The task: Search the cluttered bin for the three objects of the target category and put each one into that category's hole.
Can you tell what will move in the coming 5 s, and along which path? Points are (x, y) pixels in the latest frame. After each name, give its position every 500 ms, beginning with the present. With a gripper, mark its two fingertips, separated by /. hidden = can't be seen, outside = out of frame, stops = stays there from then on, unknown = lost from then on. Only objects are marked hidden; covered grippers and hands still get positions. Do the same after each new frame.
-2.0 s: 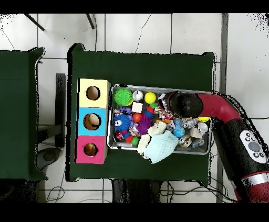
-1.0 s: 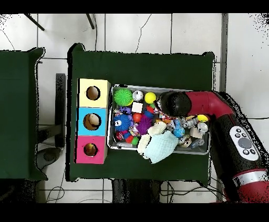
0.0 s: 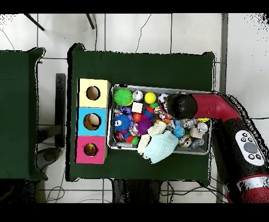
gripper: (166, 104)/(173, 100) (162, 103)/(169, 99) (159, 100)/(166, 96) (161, 101)/(168, 97) (166, 107)/(173, 103) (168, 109)/(175, 105) (169, 110)/(176, 106) (172, 111)/(179, 107) (174, 108)/(181, 105) (169, 104)/(177, 104) (171, 104)/(178, 106)

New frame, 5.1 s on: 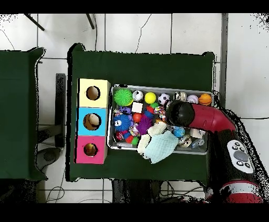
gripper: (172, 105)/(179, 107) (175, 107)/(183, 109) (176, 97)/(183, 101) (173, 99)/(179, 105) (175, 104)/(180, 110) (174, 111)/(179, 117) (173, 112)/(177, 118) (171, 114)/(176, 121) (170, 116)/(174, 122) (171, 116)/(175, 122) (175, 115)/(179, 122)

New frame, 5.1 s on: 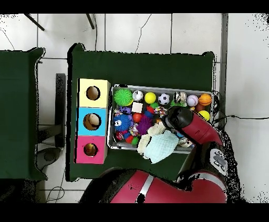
gripper: (175, 115)/(179, 122) (175, 115)/(179, 121) (176, 113)/(179, 120) (177, 112)/(181, 118) (173, 112)/(177, 118) (170, 112)/(174, 119) (170, 112)/(174, 119) (170, 113)/(174, 119) (175, 114)/(179, 120) (177, 112)/(181, 118) (177, 111)/(181, 118)

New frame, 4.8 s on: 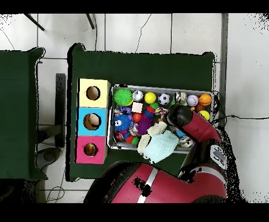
gripper: (177, 111)/(181, 118) (177, 111)/(181, 117) (177, 111)/(182, 117) (178, 109)/(182, 116) (177, 109)/(182, 115) (177, 110)/(182, 116) (180, 109)/(185, 115) (179, 105)/(184, 112) (174, 106)/(179, 112) (168, 108)/(174, 115) (166, 112)/(171, 118)

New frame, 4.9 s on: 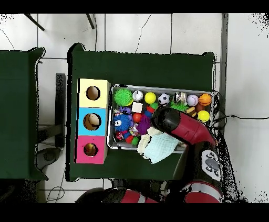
gripper: (167, 111)/(172, 117) (168, 113)/(172, 120) (179, 112)/(184, 118) (178, 111)/(184, 116) (175, 111)/(181, 115) (173, 106)/(180, 110) (172, 103)/(179, 107) (175, 105)/(181, 108) (173, 109)/(180, 113) (169, 112)/(176, 116) (168, 114)/(175, 118)

